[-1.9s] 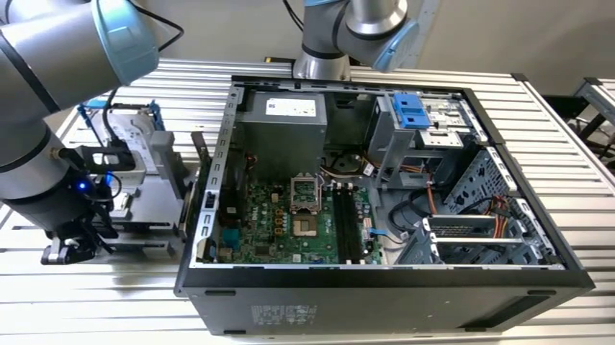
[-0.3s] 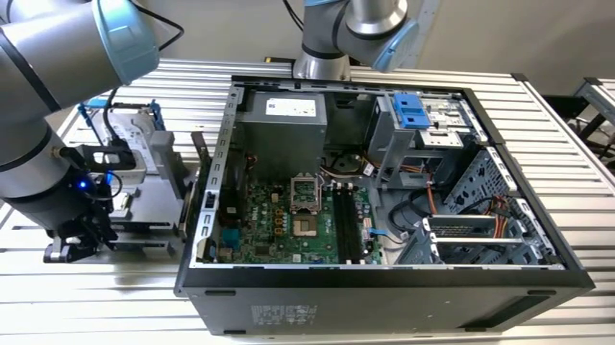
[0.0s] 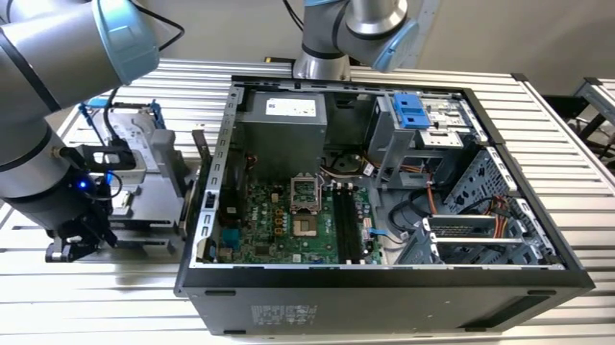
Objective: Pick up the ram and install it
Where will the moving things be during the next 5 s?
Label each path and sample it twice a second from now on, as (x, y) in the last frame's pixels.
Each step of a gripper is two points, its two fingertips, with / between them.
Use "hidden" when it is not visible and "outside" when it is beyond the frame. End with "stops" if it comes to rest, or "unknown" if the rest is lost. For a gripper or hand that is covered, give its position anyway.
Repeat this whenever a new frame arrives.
RAM stick: (119, 244) (119, 244) (118, 243) (113, 239) (107, 232) (104, 229) (102, 228) (101, 226) (99, 224) stops
gripper: (107, 243)/(107, 243) (107, 243)/(107, 243) (107, 243)/(107, 243) (103, 237)/(103, 237) (98, 231)/(98, 231) (94, 227)/(94, 227) (92, 225)/(92, 225) (91, 223)/(91, 223) (90, 222)/(90, 222) (88, 219)/(88, 219) (86, 217)/(86, 217)

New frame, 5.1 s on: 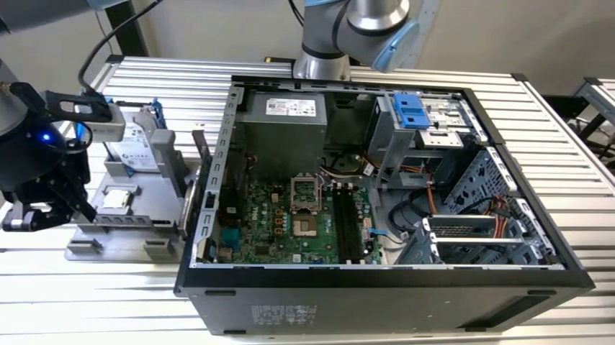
RAM stick: (95, 220) (93, 216) (91, 212) (89, 207) (86, 201) (83, 197) (81, 193) (79, 189) (73, 179) (70, 173) (68, 168)
gripper: (86, 217)/(86, 217) (84, 214)/(84, 214) (80, 210)/(80, 210) (75, 204)/(75, 204) (70, 197)/(70, 197) (66, 192)/(66, 192) (65, 192)/(65, 192) (62, 186)/(62, 186) (56, 177)/(56, 177) (52, 169)/(52, 169) (51, 165)/(51, 165)

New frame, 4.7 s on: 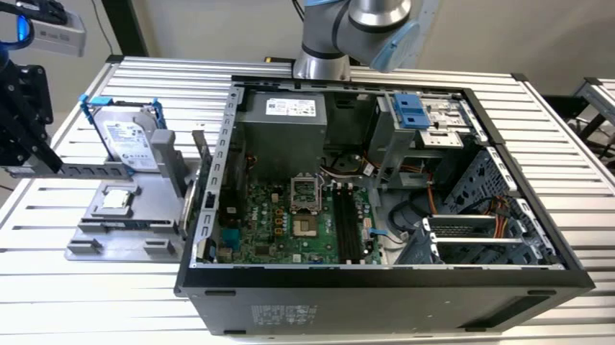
RAM stick: (69, 171) (67, 166) (66, 159) (66, 149) (67, 142) (70, 139) (72, 139) (85, 139) (98, 139) (110, 139) (121, 139)
gripper: (51, 167)/(51, 167) (51, 162)/(51, 162) (49, 154)/(49, 154) (50, 145)/(50, 145) (51, 138)/(51, 138) (52, 134)/(52, 134) (57, 134)/(57, 134) (71, 135)/(71, 135) (85, 135)/(85, 135) (97, 135)/(97, 135) (108, 135)/(108, 135)

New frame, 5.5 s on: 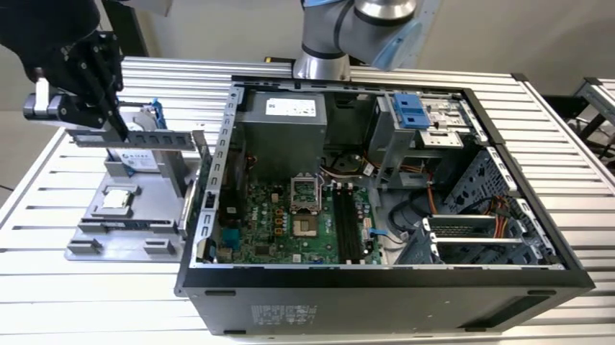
RAM stick: (132, 140) (136, 140) (139, 140) (155, 140) (170, 140) (185, 141) (200, 141) (216, 141) (230, 141) (245, 141) (261, 141)
gripper: (118, 136)/(118, 136) (126, 136)/(126, 136) (126, 136)/(126, 136) (138, 136)/(138, 136) (155, 137)/(155, 137) (172, 137)/(172, 137) (188, 137)/(188, 137) (204, 138)/(204, 138) (220, 138)/(220, 138) (235, 138)/(235, 138) (250, 139)/(250, 139)

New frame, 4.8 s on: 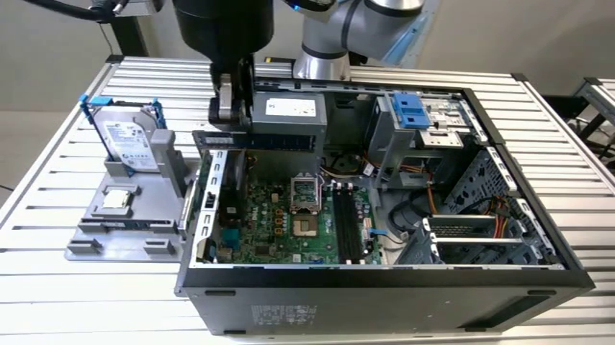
RAM stick: (255, 141) (270, 141) (284, 141) (299, 141) (316, 142) (335, 143) (353, 144) (367, 143) (380, 141) (382, 137) (382, 136)
gripper: (244, 139)/(244, 139) (259, 139)/(259, 139) (273, 139)/(273, 139) (289, 140)/(289, 140) (303, 140)/(303, 140) (322, 141)/(322, 141) (340, 142)/(340, 142) (356, 142)/(356, 142) (369, 140)/(369, 140) (370, 135)/(370, 135) (369, 133)/(369, 133)

